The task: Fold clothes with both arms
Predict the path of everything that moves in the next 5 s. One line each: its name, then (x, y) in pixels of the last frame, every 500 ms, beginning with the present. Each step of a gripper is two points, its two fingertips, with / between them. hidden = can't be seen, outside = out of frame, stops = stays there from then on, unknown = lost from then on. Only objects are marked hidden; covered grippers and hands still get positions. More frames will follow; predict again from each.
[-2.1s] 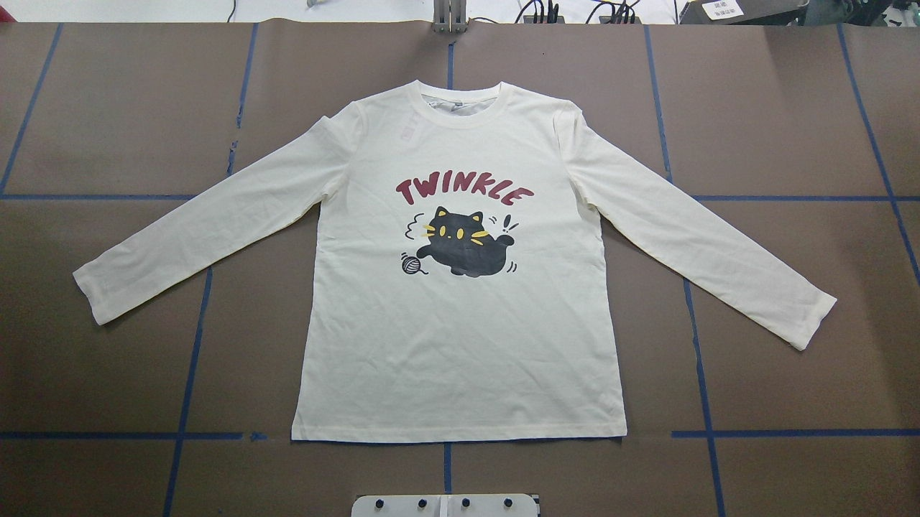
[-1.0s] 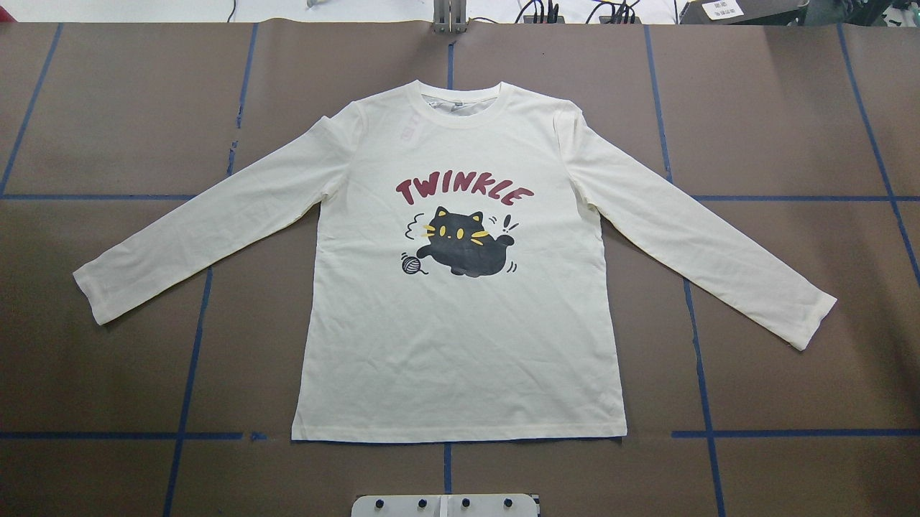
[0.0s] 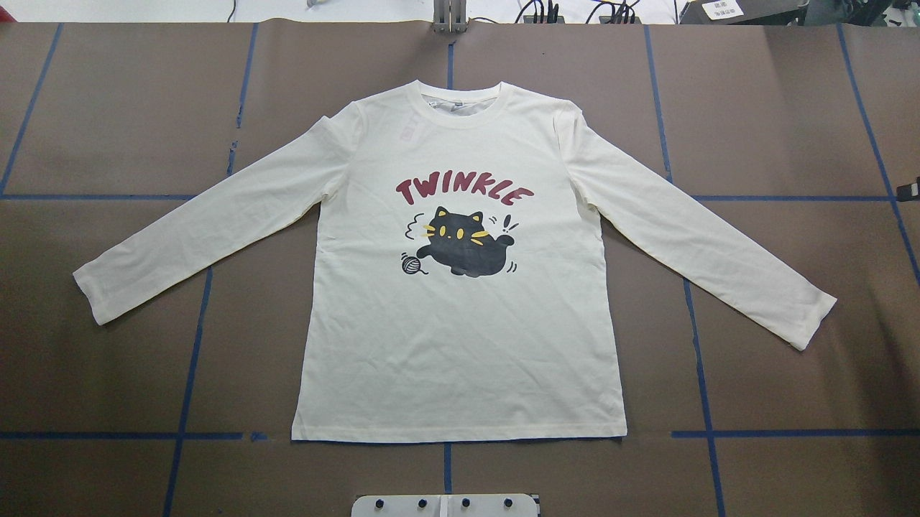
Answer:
white long-sleeve cat-print shirt: (456, 263) (456, 263) (456, 263) (456, 263) (455, 263) (451, 262) (442, 259) (432, 257) (425, 259) stops
robot's right gripper: (901, 194)/outside (826, 251)/(861, 254) (808, 283)/(836, 284) (810, 295)/(834, 296) (816, 291)/(816, 291) (790, 252)/(791, 252) (705, 148)/(706, 148) (582, 49)/(583, 49) (441, 83)/(442, 83) (366, 141)/(367, 141) (334, 136)/(358, 142)

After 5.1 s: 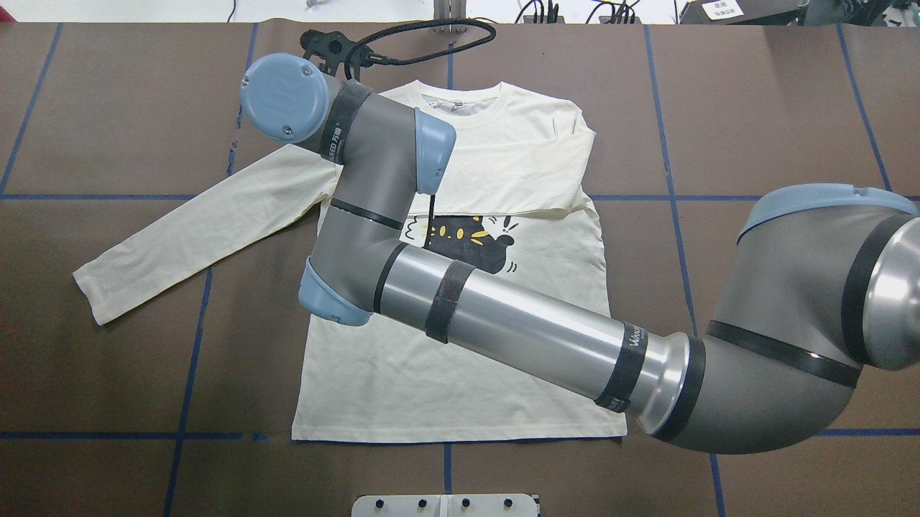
robot's left gripper: outside outside outside/(4, 138) (29, 200)/(59, 236) (50, 252)/(82, 291) (74, 276)/(103, 317) (83, 285)/(111, 326) (90, 294)/(111, 325) (104, 307)/(105, 308) (113, 250)/(113, 251) (175, 121)/(175, 121)
robot's right gripper: (329, 129)/(362, 138) (364, 73)/(421, 85) (514, 35)/(573, 36) (697, 42)/(752, 31) (801, 83)/(854, 67) (820, 100)/(873, 83) stops

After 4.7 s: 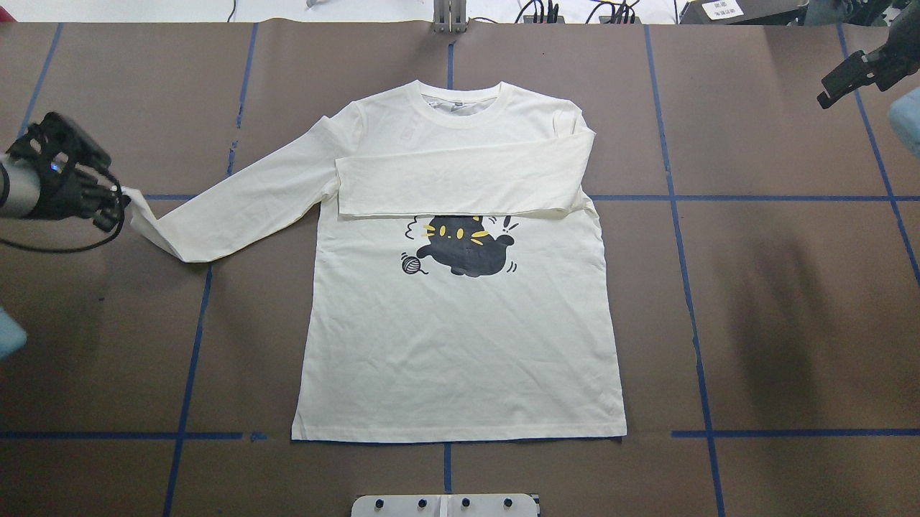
white long-sleeve cat-print shirt: (430, 263) (443, 261) (459, 262) stops
robot's left gripper: (128, 200)/(129, 201) (216, 75)/(217, 76) (417, 25)/(418, 26) (511, 111)/(512, 111) (521, 145)/(536, 148) (534, 165)/(587, 172) (463, 129)/(518, 145) (321, 73)/(368, 103) (232, 30)/(275, 67) (181, 19)/(222, 56) (175, 24)/(216, 60)
robot's right gripper: (823, 104)/(876, 88) (823, 102)/(876, 86) (823, 101)/(876, 85) (824, 102)/(878, 87) (824, 103)/(878, 87) (820, 101)/(874, 85) (751, 109)/(804, 97) (632, 123)/(685, 115) (540, 137)/(593, 123) (487, 159)/(534, 137) (481, 174)/(516, 144)

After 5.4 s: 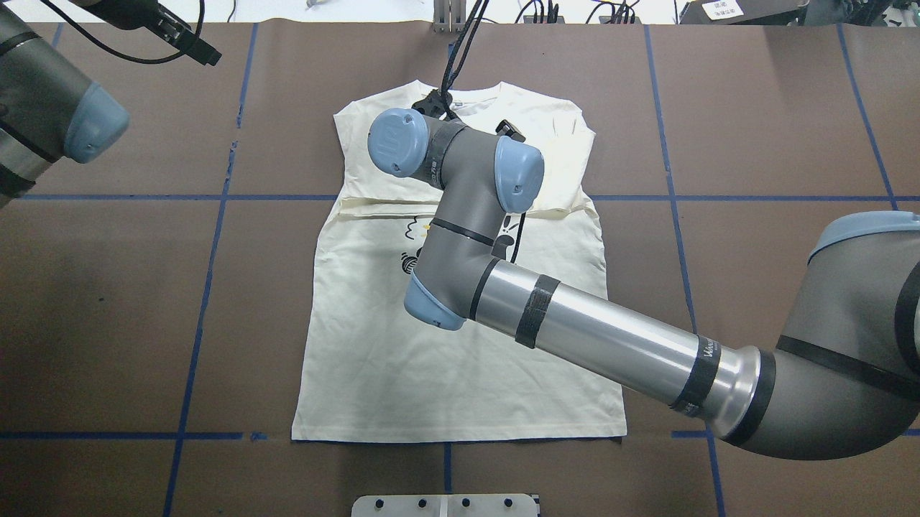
robot's left gripper: (175, 26)/(217, 60) (174, 27)/(216, 61) (172, 29)/(214, 63) (172, 30)/(214, 64) (170, 32)/(212, 65) (171, 31)/(213, 65) (177, 30)/(219, 63) (180, 29)/(223, 62) (181, 29)/(223, 62) (181, 29)/(223, 62) (207, 68)/(253, 92)
robot's right gripper: (489, 181)/(517, 152) (492, 185)/(517, 157) (491, 186)/(514, 160) (496, 178)/(509, 164) (498, 173)/(504, 167) (498, 165)/(499, 165) (544, 159)/(544, 159) (580, 164)/(580, 164) (594, 173)/(595, 173) (559, 193)/(597, 179) (545, 176)/(601, 170)

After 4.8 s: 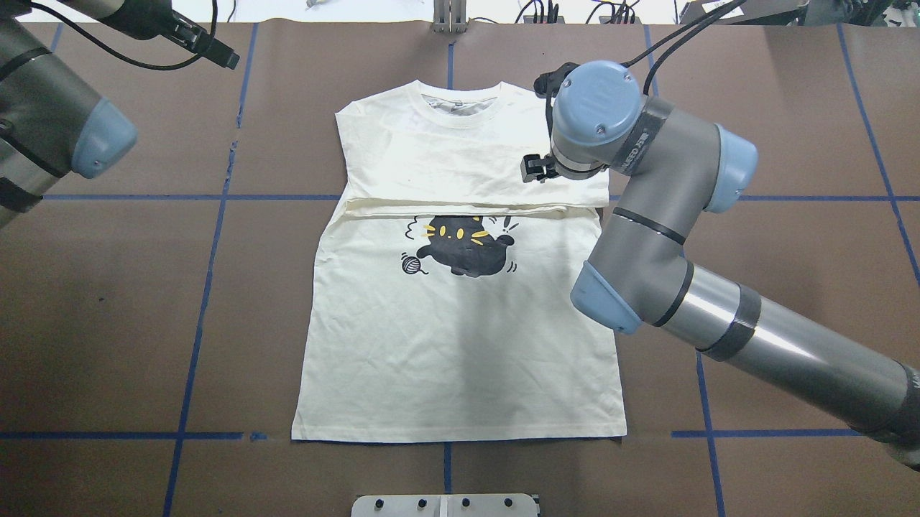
robot's left gripper: (191, 39)/(236, 67) (228, 128)/(277, 142) (286, 248)/(327, 246) (299, 350)/(336, 346) (292, 397)/(326, 395) (288, 418)/(322, 417) (288, 422)/(319, 421) (294, 422)/(314, 422) (296, 423)/(312, 422) (297, 418)/(298, 418) (296, 414)/(297, 414)
robot's right gripper: (544, 179)/(599, 168) (547, 194)/(603, 200) (552, 282)/(600, 302) (580, 346)/(621, 367) (586, 354)/(629, 375) (586, 354)/(629, 375) (586, 354)/(629, 375) (586, 354)/(629, 375) (585, 356)/(628, 377) (582, 360)/(626, 381) (586, 373)/(629, 393)

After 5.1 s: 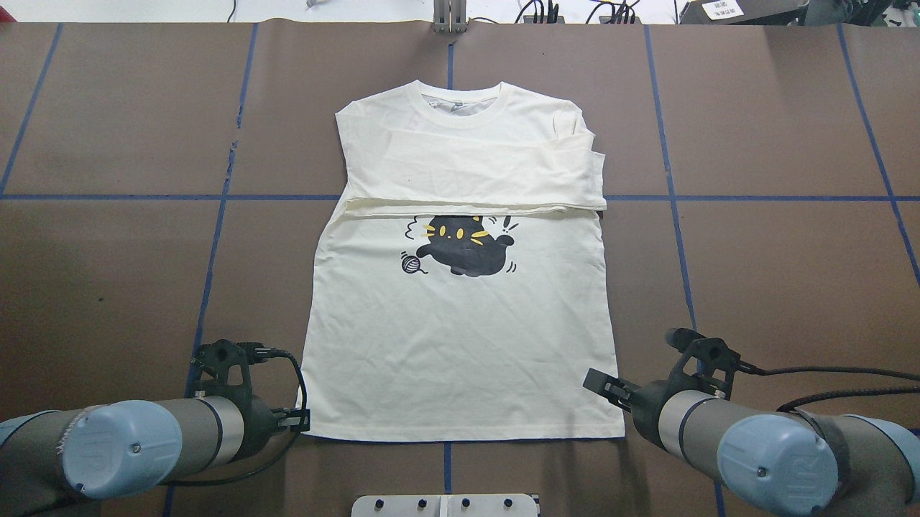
white long-sleeve cat-print shirt: (461, 266) (461, 266) (461, 266) (461, 266) (458, 271) (454, 279) (449, 277) (446, 235) (446, 205) stops
robot's left gripper: (297, 414)/(298, 414) (300, 412)/(301, 412) (300, 407)/(301, 407) (299, 406)/(300, 406) (299, 405)/(300, 405) (275, 408)/(276, 408) (254, 360)/(255, 360) (253, 238)/(254, 238) (279, 150)/(280, 151) (309, 125)/(310, 125) (300, 113)/(301, 114)
robot's right gripper: (590, 378)/(634, 399) (608, 418)/(648, 436) (611, 436)/(637, 448) (615, 438)/(626, 443) (623, 423)/(623, 423) (639, 409)/(639, 409) (643, 383)/(643, 383) (631, 263)/(631, 263) (609, 157)/(609, 157) (580, 121)/(580, 121) (581, 124)/(581, 124)

